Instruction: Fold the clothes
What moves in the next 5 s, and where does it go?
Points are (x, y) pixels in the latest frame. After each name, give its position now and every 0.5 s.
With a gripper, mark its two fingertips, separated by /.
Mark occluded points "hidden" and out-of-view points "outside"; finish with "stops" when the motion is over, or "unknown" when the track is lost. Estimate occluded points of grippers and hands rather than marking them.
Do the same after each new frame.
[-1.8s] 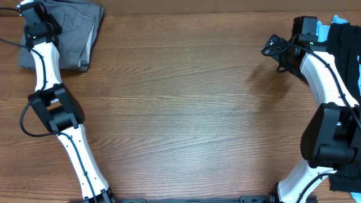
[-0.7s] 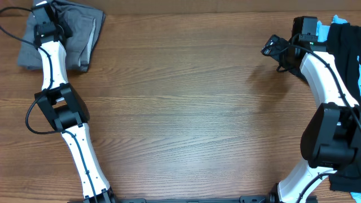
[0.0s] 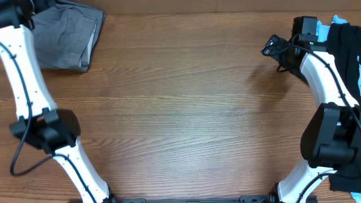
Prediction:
robot's left gripper: (14, 6)/outside (22, 16)/(51, 2) stops
robot's right gripper: (265, 49)/(287, 63) (262, 47)/(282, 61) (259, 31)/(280, 43) (262, 57)/(286, 69) (271, 62)/(298, 73) (277, 68)/(306, 77) (265, 92)/(291, 94) (257, 109)/(283, 107) (258, 114)/(284, 111) (261, 112)/(288, 110) (260, 114)/(286, 114)

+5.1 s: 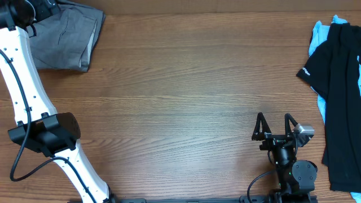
robot's left gripper: (22, 16)/(52, 2) (22, 16)/(52, 2) (22, 16)/(52, 2) (43, 10)/outside (83, 41)/(112, 33) (92, 86)/(122, 82) (95, 109)/(125, 108) (94, 115)/(124, 115) (94, 120)/(124, 119) stops

